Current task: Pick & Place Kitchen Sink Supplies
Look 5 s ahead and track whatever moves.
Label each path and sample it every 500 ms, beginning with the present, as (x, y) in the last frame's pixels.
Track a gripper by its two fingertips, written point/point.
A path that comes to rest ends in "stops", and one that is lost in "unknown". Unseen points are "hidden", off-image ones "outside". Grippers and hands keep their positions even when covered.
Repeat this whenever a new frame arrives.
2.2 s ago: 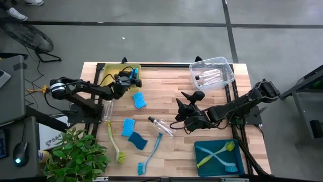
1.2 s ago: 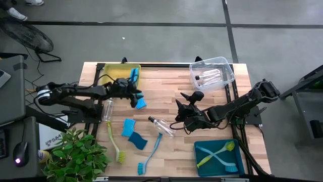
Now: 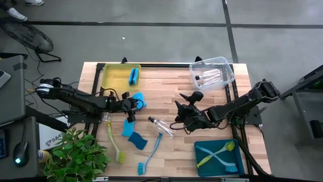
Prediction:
blue sponge: (139, 100) (139, 100) (142, 100) (145, 99) (149, 98) (151, 94) (154, 90) (156, 88) stops
robot's left gripper: (138, 104)/(140, 109) (138, 104)/(140, 109) (138, 105)/(140, 109) (139, 108)/(139, 109) (150, 110)/(150, 110) (153, 101)/(153, 101) (155, 100)/(155, 100) (159, 94)/(159, 94) stops
robot's right gripper: (176, 100)/(180, 94) (176, 100)/(180, 94) (176, 101)/(180, 94) (177, 101)/(181, 94) (171, 106)/(175, 99) (163, 105)/(167, 98) (175, 102)/(178, 97) (169, 101)/(172, 96) (167, 96)/(170, 91) (166, 95)/(169, 90) (162, 94)/(166, 89)

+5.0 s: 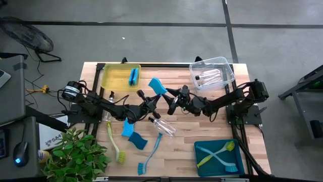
blue sponge: (157, 86) (158, 87) (158, 88) (160, 88) (167, 91) (169, 105) (169, 111) stops
robot's left gripper: (160, 95)/(161, 95) (161, 96)/(161, 96) (161, 96)/(162, 96) (160, 95)/(164, 100) (157, 92)/(161, 99) (159, 99)/(161, 106) (160, 108)/(161, 115) (161, 109)/(161, 117) (161, 109)/(162, 116) (161, 111)/(162, 113) (161, 113)/(161, 113)
robot's right gripper: (162, 94)/(166, 89) (162, 93)/(165, 90) (163, 92)/(163, 92) (163, 92)/(163, 92) (171, 93)/(171, 93) (173, 108)/(173, 108) (173, 111)/(173, 111) stops

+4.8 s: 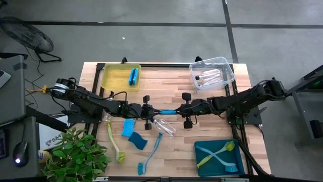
blue sponge: (168, 112) (168, 112) (162, 96) (152, 85) (141, 76) (127, 69) (122, 70) (124, 71) (127, 72) stops
robot's left gripper: (161, 112)/(161, 113) (161, 113)/(161, 113) (157, 98)/(157, 99) (144, 84)/(144, 84) (142, 77)/(142, 77) (125, 73)/(125, 73) (120, 75)/(121, 75) (122, 75)/(122, 75) (125, 76)/(125, 76) (126, 78)/(126, 78) (125, 78)/(127, 78)
robot's right gripper: (173, 112)/(173, 111) (172, 114)/(172, 110) (174, 108)/(175, 101) (177, 107)/(179, 100) (178, 107)/(179, 100) (178, 107)/(180, 100) (176, 108)/(177, 102) stops

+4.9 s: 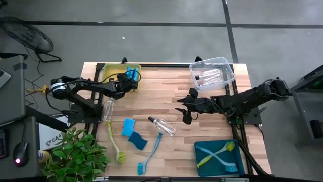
robot's left gripper: (125, 78)/(127, 78) (125, 78)/(128, 78) (128, 73)/(132, 74) (138, 56)/(142, 58) (141, 68)/(145, 71) (141, 87)/(144, 92) (138, 95)/(142, 99) (138, 95)/(141, 99) (138, 96)/(141, 100) stops
robot's right gripper: (175, 108)/(177, 101) (175, 108)/(177, 102) (175, 111)/(177, 104) (175, 112)/(177, 106) (176, 115)/(177, 108) (175, 116)/(176, 109) (171, 118)/(172, 111) (161, 122)/(162, 115) (159, 122)/(160, 115) (157, 124)/(158, 117) (155, 124)/(156, 117)

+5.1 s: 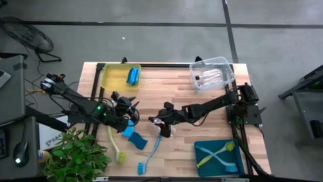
clear bottle with black cap: (163, 127) (163, 127) (163, 127) (163, 127) (165, 126) (167, 123) (168, 121) (168, 119) hidden hidden (188, 100)
robot's right gripper: (155, 124)/(156, 117) (152, 120)/(154, 114) (151, 122)/(153, 116) (152, 125)/(154, 116) (152, 125)/(154, 116) (155, 127)/(156, 119) (156, 125)/(156, 119) (156, 122)/(156, 118) (156, 114)/(157, 109) (166, 102)/(167, 98) (176, 95)/(178, 91)

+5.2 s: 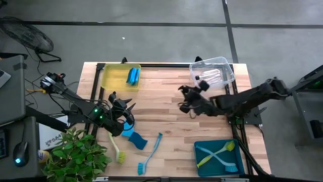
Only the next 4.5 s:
clear bottle with black cap: (188, 100) (199, 91) (206, 82) (212, 75) (215, 71) (213, 71) (209, 72) stops
robot's right gripper: (181, 90)/(184, 87) (197, 81)/(201, 78) (204, 69)/(207, 68) (209, 63)/(213, 62) (219, 53)/(222, 53) (217, 53)/(219, 55) (215, 55)/(218, 57) (213, 55)/(217, 56) (214, 54)/(219, 55) (211, 56)/(216, 57)

